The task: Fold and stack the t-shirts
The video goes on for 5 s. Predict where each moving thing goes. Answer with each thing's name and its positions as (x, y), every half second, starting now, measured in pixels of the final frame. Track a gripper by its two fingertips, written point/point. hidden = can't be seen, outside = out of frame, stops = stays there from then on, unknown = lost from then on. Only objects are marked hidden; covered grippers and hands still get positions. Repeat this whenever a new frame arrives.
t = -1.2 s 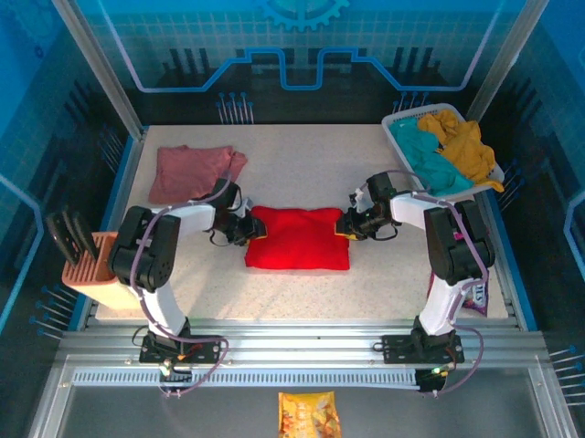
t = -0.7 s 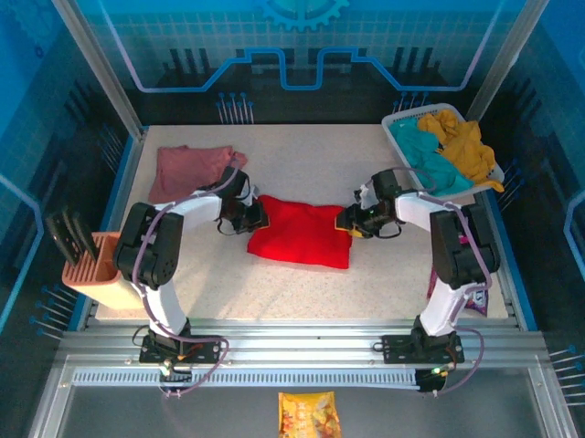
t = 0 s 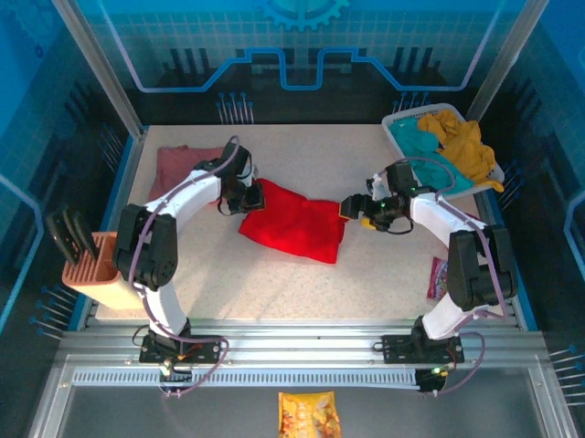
folded red t-shirt: (294, 223) (264, 188) (246, 171) (230, 160) (217, 154) (210, 159) (206, 168) (204, 169) stops
robot's left gripper: (261, 209)/(261, 209) (246, 172)/(247, 172) (227, 150)/(228, 149) (212, 148)/(213, 148) (204, 134)/(205, 134) (190, 138)/(191, 138) (171, 151)/(173, 151) (166, 152)/(167, 152) (140, 163)/(164, 162) (162, 142)/(196, 142) (182, 162)/(215, 158)
robot's right gripper: (341, 215)/(361, 224) (341, 216)/(361, 225) (341, 219)/(361, 228) (338, 222)/(358, 231) (334, 226)/(354, 234) (331, 230)/(351, 238) (324, 240)/(344, 246) (316, 248)/(337, 253) (315, 249)/(335, 254) (315, 241)/(339, 244) (332, 212)/(359, 212)

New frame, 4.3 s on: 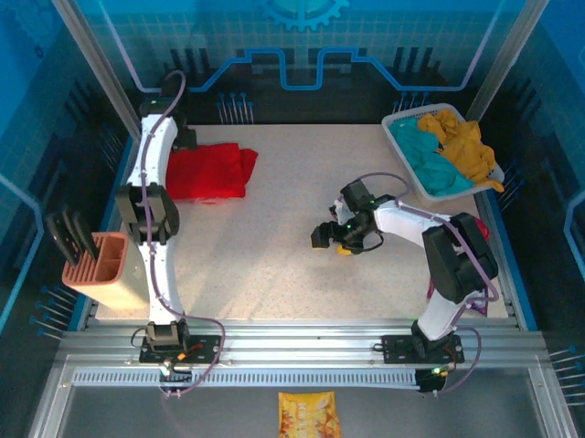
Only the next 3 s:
robot's left gripper: (152, 148)/(183, 149) (174, 154)/(208, 152) (185, 173)/(217, 169) (190, 209)/(220, 206) (189, 204)/(219, 203) (186, 207)/(216, 204) (189, 203)/(219, 202)
robot's right gripper: (314, 248)/(337, 252) (317, 229)/(343, 229) (350, 211)/(379, 207) (369, 221)/(400, 214) (375, 218)/(406, 210) (374, 214)/(404, 208) (376, 204)/(406, 199)

